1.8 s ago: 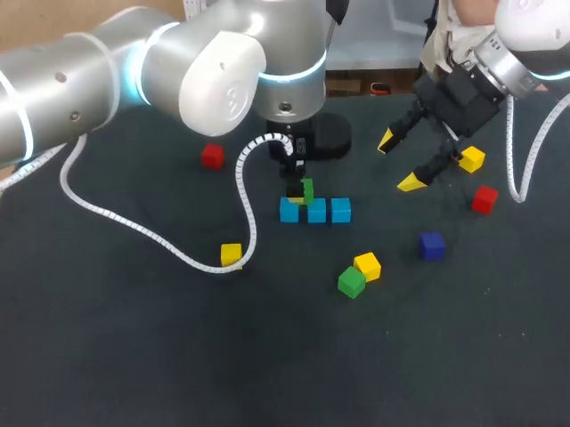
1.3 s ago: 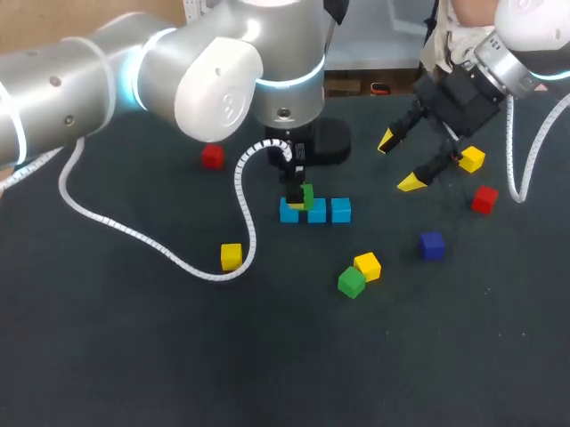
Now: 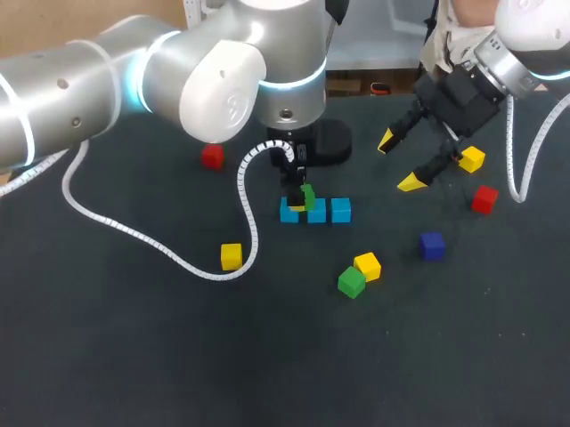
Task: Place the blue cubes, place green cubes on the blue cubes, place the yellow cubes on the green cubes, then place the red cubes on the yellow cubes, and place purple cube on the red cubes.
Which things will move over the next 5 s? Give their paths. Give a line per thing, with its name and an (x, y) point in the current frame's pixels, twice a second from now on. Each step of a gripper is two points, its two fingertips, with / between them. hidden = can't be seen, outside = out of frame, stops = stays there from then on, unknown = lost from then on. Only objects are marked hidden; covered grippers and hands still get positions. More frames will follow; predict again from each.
robot's left gripper: (298, 190)/(297, 206) (295, 172)/(297, 211) (282, 170)/(287, 211) (295, 224)/(296, 236) (304, 222)/(304, 222) (303, 213)/(303, 213) (297, 210)/(297, 210) (298, 207)/(298, 207) (292, 189)/(292, 189) (284, 166)/(286, 186) (278, 164)/(281, 199)

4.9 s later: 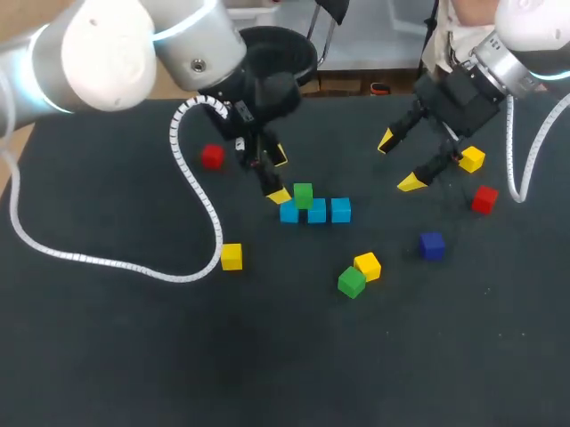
green cube: (352, 282) (352, 282) (352, 282) (352, 282) (352, 282) (352, 282) (352, 282) (352, 282) (346, 277) (338, 272) (320, 268)
robot's left gripper: (280, 164)/(282, 198) (267, 158)/(267, 189) (254, 151)/(256, 180) stops
robot's right gripper: (400, 187)/(382, 151) (400, 187)/(382, 151) (400, 187)/(382, 151) (393, 187)/(368, 151) (382, 205)/(346, 178) (385, 258)/(348, 229) (370, 294)/(335, 260) (376, 298)/(341, 262) (368, 297)/(338, 261) (349, 277)/(340, 264) (324, 274)/(319, 260)

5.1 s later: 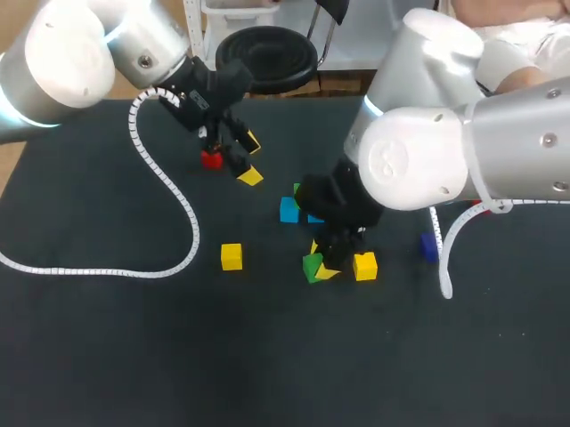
green cube: (315, 268) (315, 269) (315, 269) (315, 269) (325, 258) (344, 244) (355, 218) (345, 203) (342, 200) (340, 197) (336, 198)
robot's right gripper: (321, 276)/(316, 262) (326, 281)/(315, 243) (329, 282)/(313, 241) (323, 277)/(305, 238) (316, 260)/(310, 246) (348, 251)/(344, 236) (368, 221)/(364, 205) (346, 207)/(342, 193) (344, 204)/(341, 191) (344, 199)/(342, 186) (338, 203)/(336, 190)

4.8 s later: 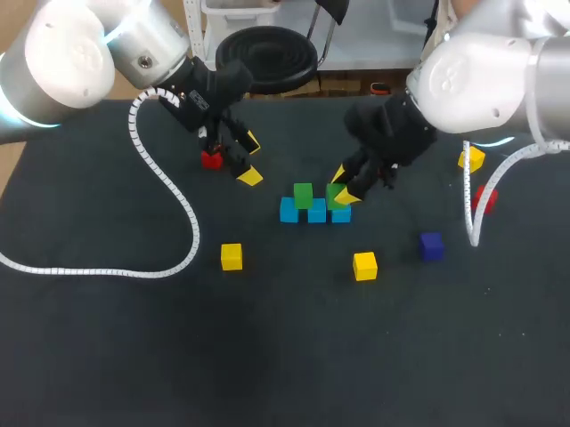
robot's right gripper: (340, 200)/(337, 187) (338, 207)/(336, 194) (338, 204)/(336, 191) (336, 202)/(333, 189) (335, 203)/(333, 191) (335, 201)/(332, 189) (334, 201)/(331, 189) (333, 202)/(330, 187) (344, 208)/(335, 173) (373, 211)/(366, 175) (390, 225)/(385, 184)

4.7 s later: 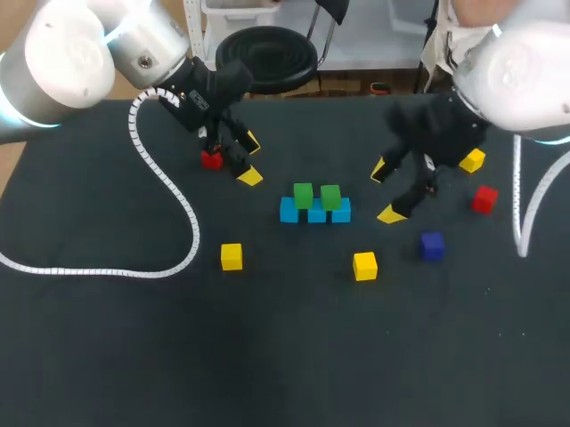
yellow cube: (365, 266) (365, 266) (365, 266) (365, 266) (365, 266) (365, 266) (365, 266) (364, 267) (361, 262) (353, 237) (348, 217)
robot's right gripper: (384, 219)/(378, 181) (390, 227)/(386, 185) (390, 242)/(385, 200) (400, 280)/(393, 236) (423, 295)/(415, 248) (378, 286)/(367, 243) (373, 289)/(363, 248) (373, 291)/(364, 258) (366, 269)/(363, 254) (361, 234)/(357, 218) (353, 223)/(348, 207)

